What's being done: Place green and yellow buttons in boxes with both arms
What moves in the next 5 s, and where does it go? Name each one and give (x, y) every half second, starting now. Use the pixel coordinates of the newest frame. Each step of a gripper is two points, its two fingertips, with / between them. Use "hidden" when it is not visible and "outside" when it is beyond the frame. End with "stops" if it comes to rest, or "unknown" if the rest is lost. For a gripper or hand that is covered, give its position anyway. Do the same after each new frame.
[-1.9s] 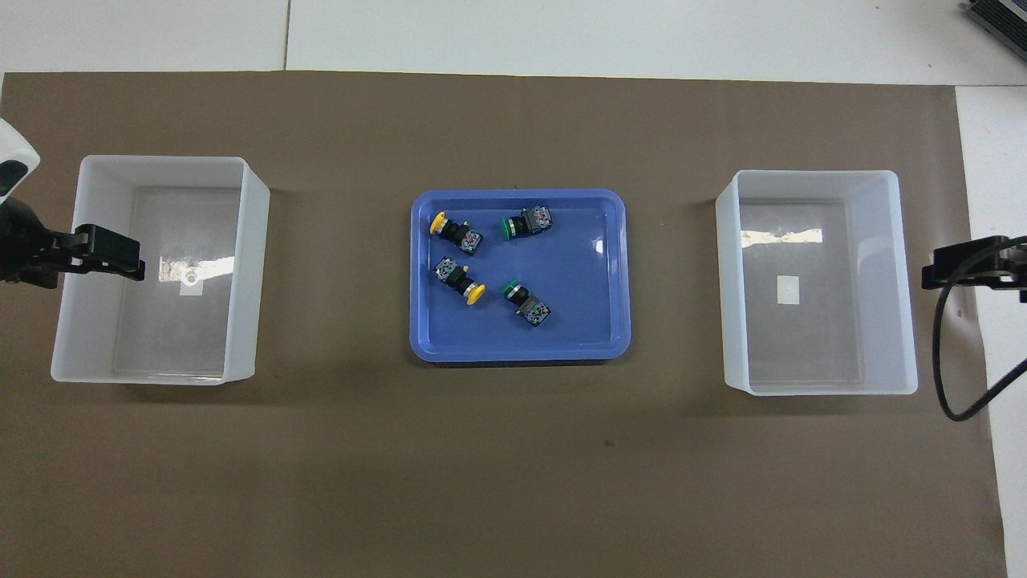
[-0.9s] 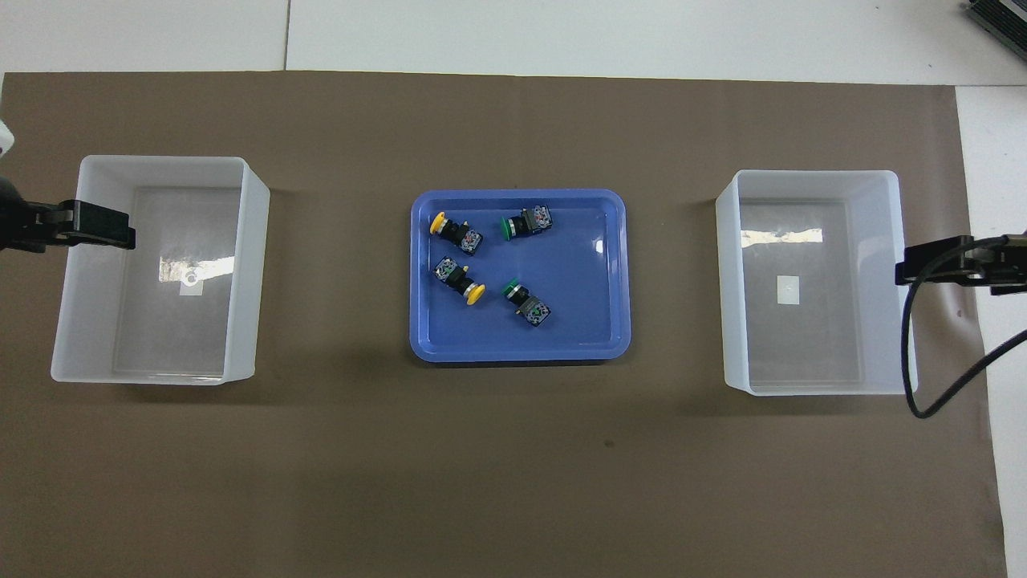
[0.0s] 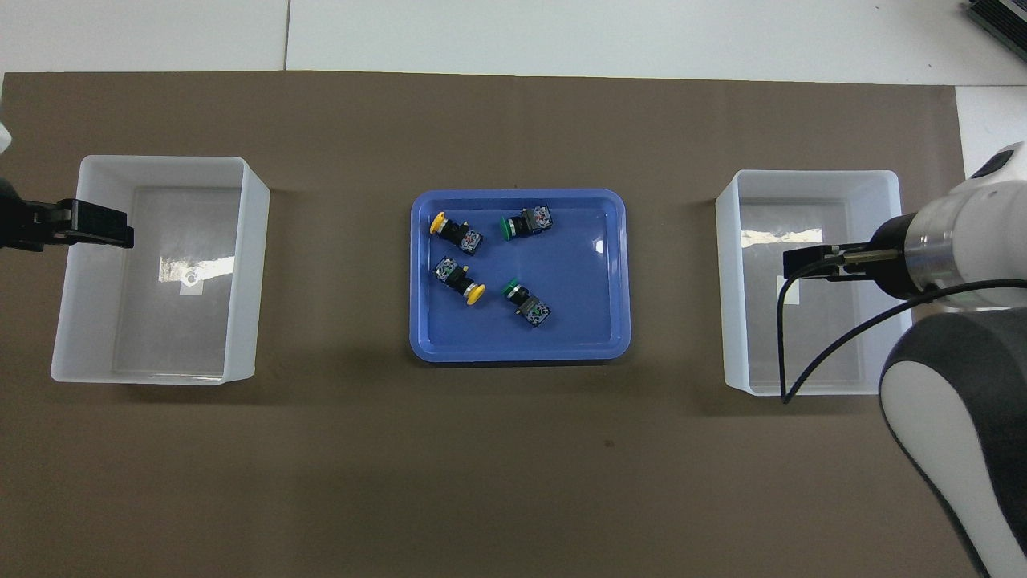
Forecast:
green button: (528, 303) (528, 303) (528, 303) (528, 303) (528, 303) (528, 303) (527, 301) (529, 296) (591, 276) (739, 245) (830, 250)
robot's left gripper: (124, 236)/(37, 241) (125, 236)/(39, 240) (158, 226)/(73, 233) (234, 224)/(152, 236) (233, 227)/(152, 240) (233, 229)/(153, 243) (236, 230)/(156, 243) (236, 230)/(157, 243) (243, 226)/(163, 238) (319, 233)/(242, 249) (423, 243)/(355, 251)
robot's right gripper: (869, 267)/(792, 268) (790, 250)/(719, 262) (692, 245)/(630, 271) (581, 252)/(530, 284) (562, 260)/(523, 303) (545, 263)/(510, 306) (534, 268)/(513, 293) (532, 274)/(518, 291) (575, 256)/(555, 271) (748, 217)/(725, 229) (846, 231)/(823, 241)

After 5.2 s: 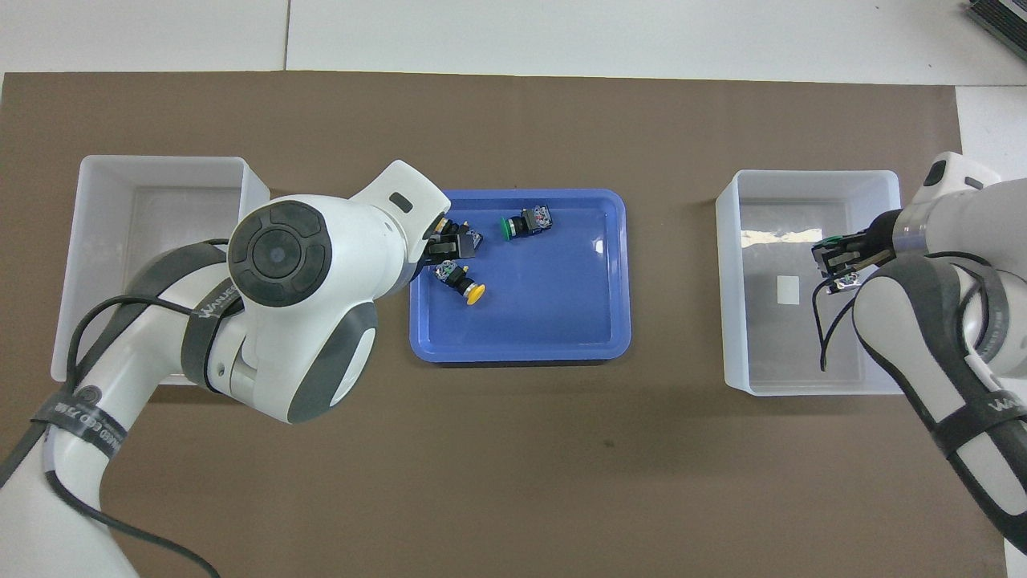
green button: (838, 265) (817, 277) (798, 289) (793, 292) stops
yellow button: (461, 281) (461, 281) (461, 281) (461, 281) (461, 281) (461, 281) (461, 281) (462, 280) (465, 278) (466, 275) (455, 258)
robot's left gripper: (455, 246)/(389, 253) (474, 255)/(416, 266) (490, 267)/(434, 283) (476, 269)/(424, 290) (475, 265)/(429, 296) (481, 260)/(437, 294) (471, 258)/(430, 292) (478, 262)/(442, 292) (476, 271)/(458, 286) (476, 270)/(458, 285) (474, 256)/(456, 272)
robot's right gripper: (840, 244)/(818, 253) (814, 261)/(793, 268) (811, 270)/(788, 279) (824, 269)/(779, 285) (844, 249)/(789, 268) (854, 236)/(790, 252) (844, 243)/(776, 254) (789, 253)/(720, 258) (757, 251)/(689, 254) (757, 251)/(689, 254) (739, 250)/(672, 246)

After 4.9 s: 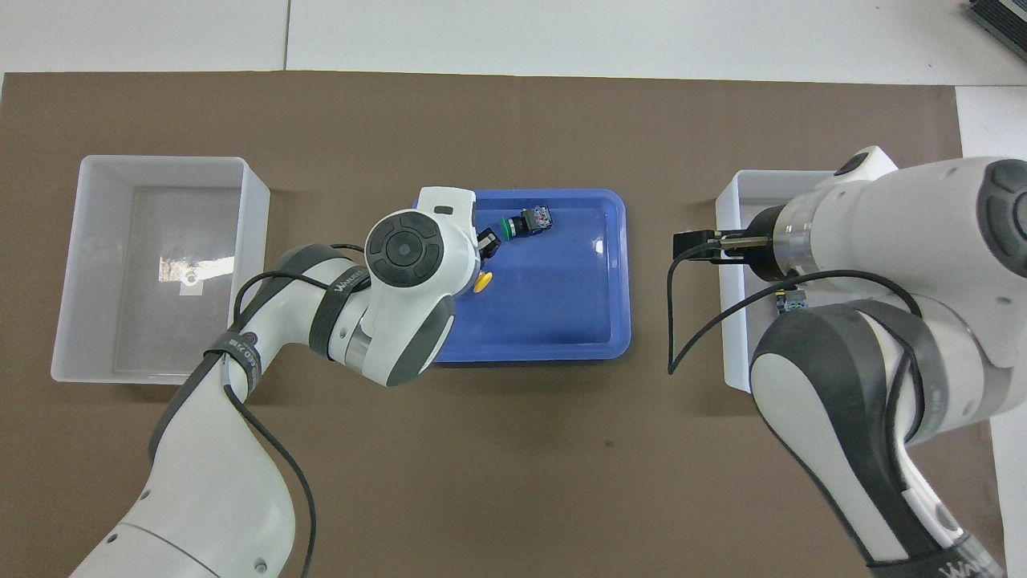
yellow button: (467, 268) (419, 227) (294, 183) (206, 177) (180, 201) (180, 230) (189, 258) (198, 265) (207, 263) stops
green button: (526, 222) (526, 222) (526, 222) (526, 222) (526, 222) (526, 224) (526, 229) (527, 231) (542, 218) (647, 206) (782, 228)
robot's left gripper: (477, 260)/(459, 276) (431, 224)/(410, 239) (300, 172)/(274, 184) (207, 170)/(179, 175) (196, 200)/(168, 199) (181, 232)/(154, 230) (202, 260)/(177, 258) (212, 267)/(187, 265) (219, 264)/(195, 261) (229, 263)/(173, 258) (194, 241)/(132, 236)
robot's right gripper: (750, 252)/(682, 250) (675, 246)/(613, 234) (615, 228)/(556, 210) (570, 224)/(514, 207) (564, 217)/(509, 203) (564, 219)/(510, 206) (558, 227)/(517, 216) (551, 227)/(519, 219) (568, 211)/(534, 202) (682, 193)/(643, 191) (813, 213)/(774, 221)

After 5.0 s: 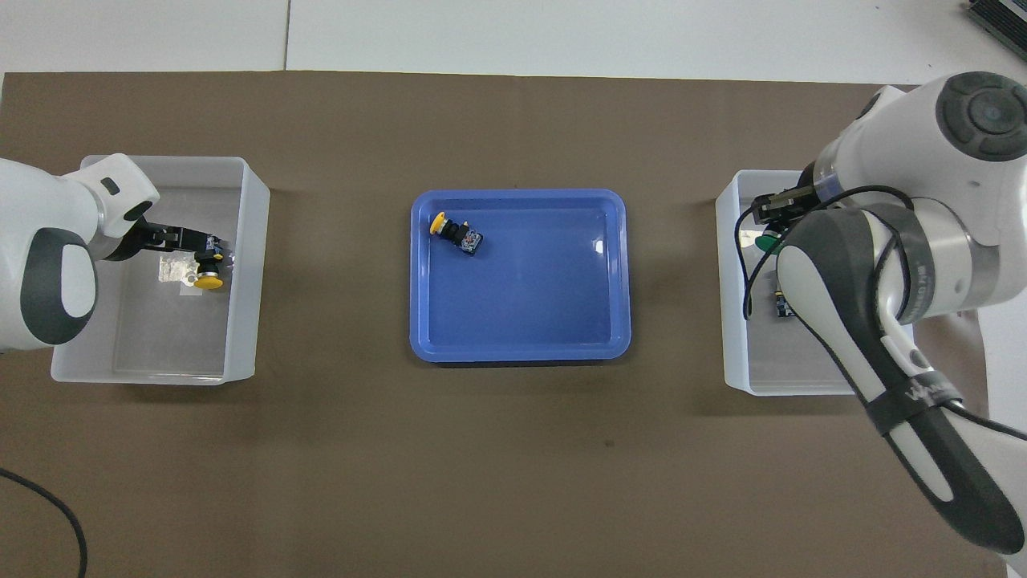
green button: (777, 223) (829, 274) (823, 306) (822, 316) stops
robot's left gripper: (199, 244)/(138, 239) (143, 200)/(70, 198) (159, 188)/(80, 190) (133, 174)/(47, 179) (297, 190)/(221, 192) (393, 194)/(333, 219) (458, 210)/(415, 254) (479, 228)/(444, 273) (483, 227)/(449, 272) stops
robot's right gripper: (806, 208)/(766, 215) (851, 258)/(816, 268) (840, 290)/(808, 300) (847, 296)/(793, 312) (868, 275)/(807, 288) (907, 263)/(836, 265) (1002, 273)/(917, 264) outside/(952, 284) outside/(943, 286) (1024, 299)/(934, 287) (1024, 299)/(934, 287)

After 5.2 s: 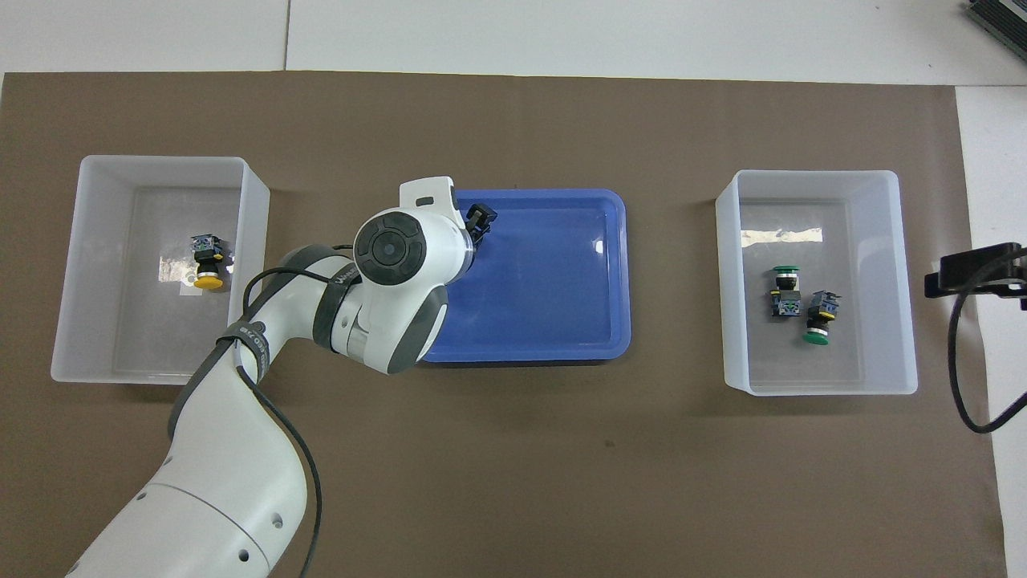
yellow button: (456, 233) hidden hidden hidden hidden (411, 206) (233, 159) (123, 166) (124, 224) (155, 255) (168, 258)
robot's left gripper: (483, 226)/(452, 270) (486, 235)/(461, 270) (480, 242)/(467, 260) (479, 241)/(466, 259) (479, 230)/(465, 249) (442, 202)/(426, 221) (264, 169)/(239, 185) (112, 198)/(84, 206) (141, 254)/(116, 260) (165, 283)/(141, 289) (181, 283)/(158, 288)
robot's right gripper: (1024, 299)/(934, 287) (1024, 299)/(934, 287) (1017, 298)/(927, 287) (1010, 297)/(921, 287) (1009, 297)/(920, 287) stops

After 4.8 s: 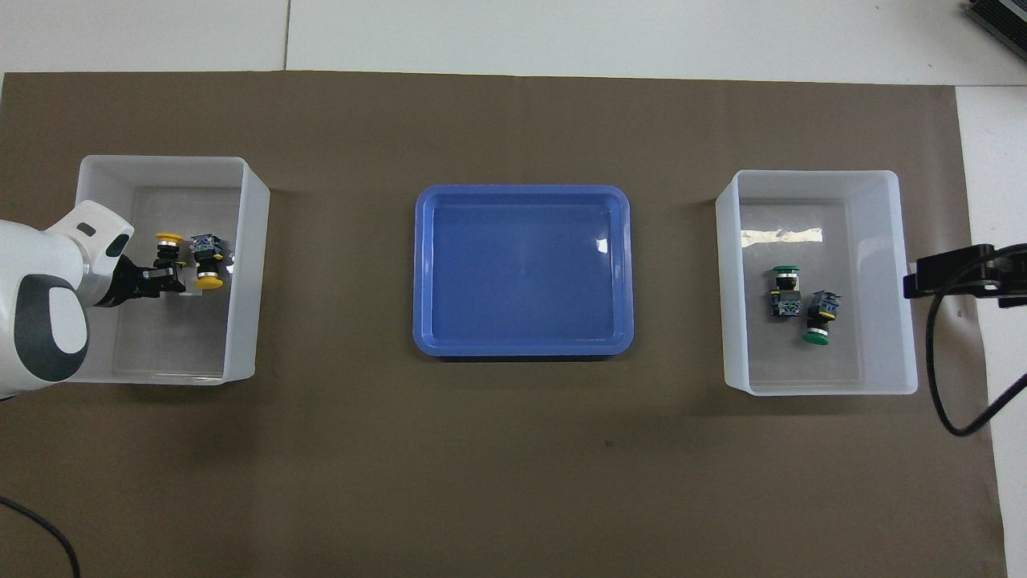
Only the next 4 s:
robot's left gripper: (178, 283)/(155, 289) (180, 282)/(156, 287) (152, 241)/(106, 252) (68, 223)/(5, 232) (160, 221)/(73, 230) (175, 231)/(96, 240) (146, 213)/(60, 223) (150, 210)/(62, 219) (141, 210)/(53, 219)

